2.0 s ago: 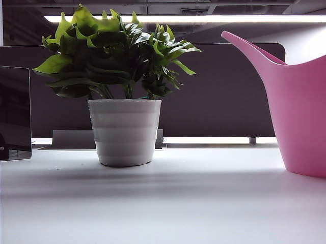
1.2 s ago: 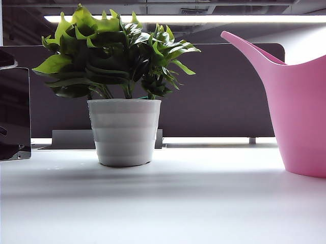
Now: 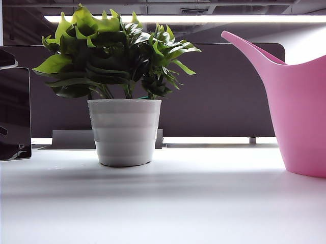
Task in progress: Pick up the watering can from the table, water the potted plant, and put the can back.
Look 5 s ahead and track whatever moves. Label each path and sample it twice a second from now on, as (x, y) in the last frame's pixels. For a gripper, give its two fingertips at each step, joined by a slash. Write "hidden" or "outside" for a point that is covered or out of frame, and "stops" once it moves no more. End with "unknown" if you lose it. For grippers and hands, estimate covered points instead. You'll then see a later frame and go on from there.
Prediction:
pink watering can: (305, 103) (305, 103) (305, 103) (305, 103) (305, 103) (306, 103) (309, 103) (311, 101) (309, 81) (303, 52) (301, 34)
robot's left gripper: (18, 64)/(18, 64) (18, 64)/(18, 64) (18, 64)/(18, 64) (18, 64)/(18, 64) (18, 64)/(18, 64) (18, 64)/(18, 64) (18, 64)/(18, 64) (18, 64)/(18, 64) (18, 64)/(18, 64) (14, 65)/(14, 65) outside

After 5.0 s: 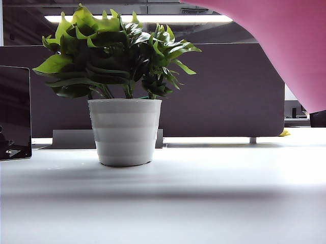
pink watering can: (301, 35) (302, 25) (318, 2) (315, 1) (307, 0) (312, 0) (309, 0) (299, 0) stops

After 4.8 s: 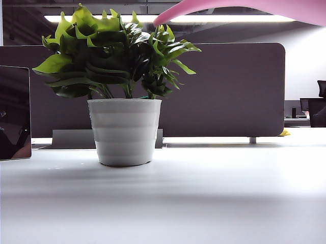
pink watering can: (299, 0) (294, 0) (293, 0) (293, 0) (311, 0) (308, 0) (303, 1) (299, 21) (294, 40) (290, 64) (288, 82)

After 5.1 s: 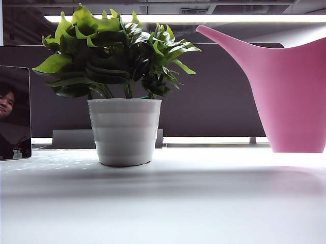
pink watering can: (288, 85) (288, 98) (286, 101) stops

